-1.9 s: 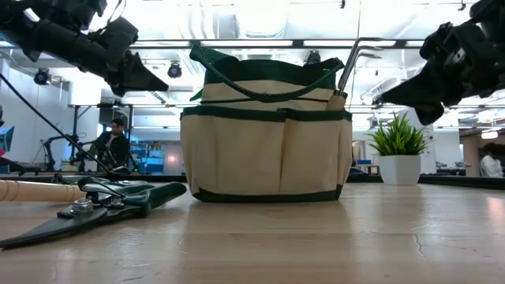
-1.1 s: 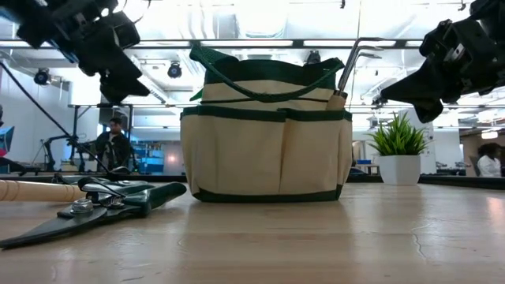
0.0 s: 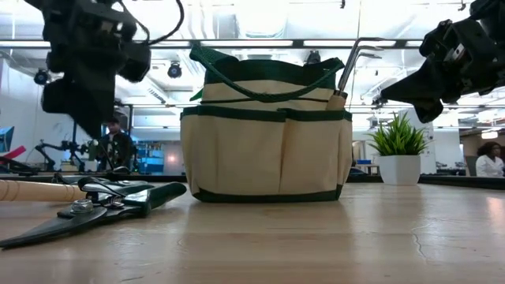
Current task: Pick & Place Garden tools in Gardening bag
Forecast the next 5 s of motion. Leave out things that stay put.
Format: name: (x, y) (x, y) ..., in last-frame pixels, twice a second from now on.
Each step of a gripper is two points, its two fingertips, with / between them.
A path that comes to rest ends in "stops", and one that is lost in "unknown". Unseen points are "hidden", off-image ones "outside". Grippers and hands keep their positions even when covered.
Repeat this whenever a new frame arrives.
wooden-handled trowel: (28, 191) (28, 191) (25, 190) (25, 190) (27, 189) (113, 108) (172, 42) (180, 17) (196, 36) (211, 62) (207, 85)
robot's left gripper: (97, 137)/(108, 120) (64, 178)/(78, 169) (68, 212)/(82, 208) (84, 213)/(89, 214) (93, 194)/(95, 193) (136, 95)/(138, 90) (201, 22)/(201, 15) outside (212, 31)/(209, 25) (227, 55)/(225, 50) (214, 93)/(213, 89)

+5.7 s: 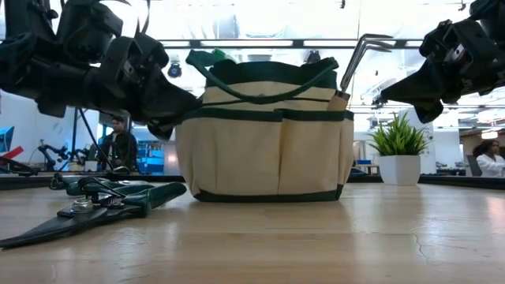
green-handled narrow snips: (85, 185) (85, 185) (85, 185) (85, 185) (85, 185) (85, 185) (85, 185) (85, 185) (82, 186) (101, 155) (136, 103)
robot's left gripper: (211, 114)/(210, 108) (214, 119)/(210, 100) (197, 123)/(190, 104) (161, 111)/(155, 94) (112, 120)/(123, 106) (83, 170)/(100, 161) (89, 184)/(106, 174) (87, 191)/(102, 184) (75, 199)/(86, 196) (85, 200)/(88, 200) (128, 134)/(129, 133)

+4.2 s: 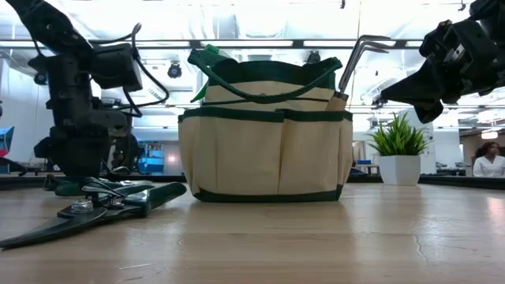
wooden-handled trowel: (200, 126) (200, 126) (200, 126) (200, 126) (200, 126) (200, 126) (199, 126) (187, 125) (177, 125) stops
green-handled narrow snips: (80, 186) (115, 134) (150, 82) (221, 33) (265, 44) (284, 56) hidden hidden hidden hidden hidden
beige and green gardening bag: (266, 133) (266, 133) (266, 133) (266, 133) (266, 133) (266, 133) (266, 133) (257, 133) (249, 133) stops
wooden-handled hand rake: (341, 103) (341, 103) (341, 103) (341, 103) (341, 103) (341, 103) (340, 104) (336, 108) (332, 112) stops
spray bottle with green trigger: (231, 113) (231, 113) (231, 113) (231, 113) (231, 113) (231, 113) (234, 114) (227, 113) (218, 111) stops
robot's left gripper: (70, 209)/(79, 208) (99, 182)/(101, 181) (157, 93)/(158, 90) (218, 40)/(218, 37) (266, 60)/(265, 57) (273, 72)/(272, 72) (265, 91)/(264, 91) (253, 104)/(251, 105) (242, 99)/(238, 100) (249, 97)/(239, 99) (232, 69)/(225, 72)

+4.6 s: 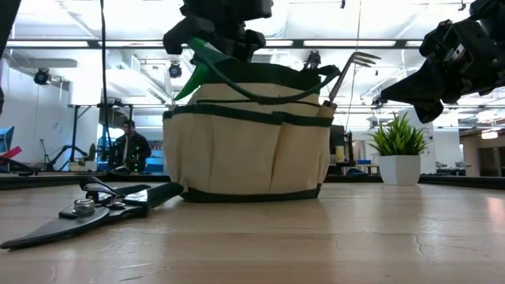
green-handled pruning shears: (97, 211) (97, 211) (97, 211) (97, 211) (97, 211) (97, 211) (97, 211) (97, 211) (97, 211) (91, 211) (87, 208)
robot's left gripper: (250, 96)/(240, 99) (226, 68)/(221, 70) (187, 106)/(185, 108) (194, 118)/(193, 118) (213, 118)/(212, 114) (213, 120)/(212, 116) (213, 119)/(212, 113) (210, 126)/(209, 120) (211, 125)/(209, 118) (211, 117)/(208, 106) (207, 115)/(202, 106)
robot's right gripper: (381, 95)/(381, 95) (381, 95)/(381, 95) (381, 95)/(381, 95) (381, 95)/(381, 95) (381, 94)/(381, 94) (383, 12)/(383, 12) outside outside (277, 75)/(277, 75) (268, 95)/(268, 95) (268, 99)/(268, 99)

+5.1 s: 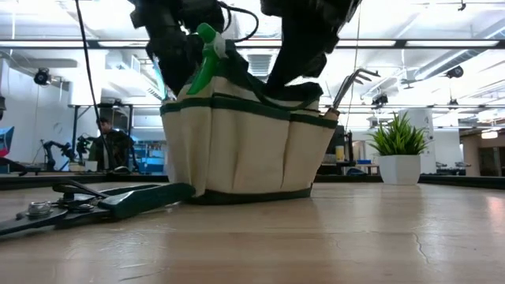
green-handled pruning shears: (87, 207) (87, 207) (87, 207) (87, 207) (87, 207) (87, 207) (87, 207) (87, 207) (87, 207) (69, 203) (62, 116)
robot's left gripper: (203, 119)/(199, 114) (173, 102)/(171, 99) (151, 85)/(153, 77) (125, 96)/(126, 74) (112, 138)/(111, 108) (122, 161)/(122, 128) (134, 195)/(143, 171) (141, 219)/(153, 201) (126, 247)/(134, 246) (121, 225)/(122, 224) (118, 129)/(118, 125)
robot's right gripper: (269, 89)/(269, 89) (279, 41)/(279, 42) (328, 65)/(328, 66) (366, 73)/(366, 73) (378, 73)/(378, 73) (375, 78)/(375, 79) (368, 72)/(368, 72) (367, 71)/(367, 71) stops

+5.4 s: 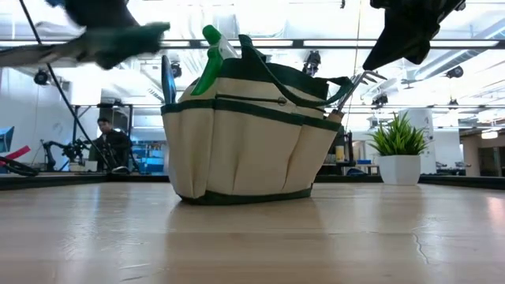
wooden-handled trowel: (175, 119) (175, 119) (175, 119) (175, 119) (174, 119) (168, 120) (155, 118) stops
green-handled pruning shears: (84, 46) (183, 2) (262, 20) (282, 51) (288, 78) (282, 101) (283, 106) (287, 105) stops
beige and green gardening bag: (249, 133) (249, 133) (249, 133) (249, 133) (249, 132) (243, 131) (232, 130) stops
wooden-handled hand rake: (334, 121) (334, 121) (334, 121) (334, 121) (333, 121) (327, 118) (317, 114) stops
spray bottle with green trigger: (227, 105) (227, 105) (227, 105) (227, 105) (226, 105) (215, 107) (200, 108) stops
robot's left gripper: (153, 50)/(152, 45) outside outside (283, 9)/(284, 7) (286, 45)/(288, 44) (280, 78)/(282, 77) (277, 100)/(280, 98) (269, 73)/(276, 66) (225, 14)/(224, 2) outside outside
robot's right gripper: (365, 69)/(365, 69) (359, 65)/(359, 65) (357, 63)/(357, 63) (357, 63)/(357, 63) (357, 63)/(357, 63) (358, 63)/(358, 63) (358, 63)/(358, 63) (358, 63)/(358, 63) (351, 51)/(351, 51) outside outside

